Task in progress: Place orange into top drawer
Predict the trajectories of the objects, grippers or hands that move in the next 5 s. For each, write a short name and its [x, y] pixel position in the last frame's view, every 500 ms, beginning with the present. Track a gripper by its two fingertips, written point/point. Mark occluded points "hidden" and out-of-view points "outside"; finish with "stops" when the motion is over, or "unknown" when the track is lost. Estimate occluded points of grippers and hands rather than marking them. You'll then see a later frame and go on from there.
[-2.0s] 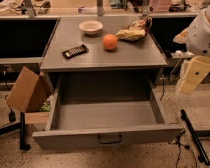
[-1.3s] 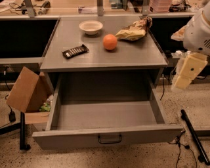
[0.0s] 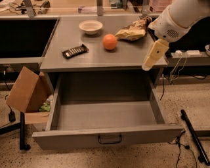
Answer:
orange: [110, 42] [110, 42] [110, 42] [110, 42] [110, 42] [110, 42] [110, 42] [107, 42] [103, 43] [106, 39] [109, 34]
robot gripper: [145, 69]/[149, 27] [131, 56]/[138, 23] [123, 52]/[130, 24] [116, 51]/[123, 26] [111, 51]/[118, 29] [108, 52]/[115, 31] [104, 52]/[111, 34] [103, 52]/[108, 36] [101, 51]/[105, 38] [104, 48]/[108, 33] [107, 45]/[111, 28]

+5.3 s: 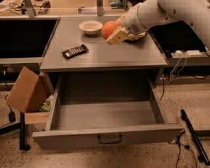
orange: [111, 31] [107, 38] [102, 52] [100, 63] [98, 73] [97, 87] [98, 104] [98, 104] [101, 106] [102, 106] [104, 104]
robot gripper: [109, 43]/[113, 25] [106, 50]/[109, 31] [102, 66]/[103, 43] [100, 76]/[101, 53] [98, 86]/[99, 63] [98, 98]/[98, 77] [99, 114]/[99, 94] [99, 114]/[99, 95] [101, 115]/[101, 98] [102, 114]/[102, 98] [104, 112]/[104, 97]

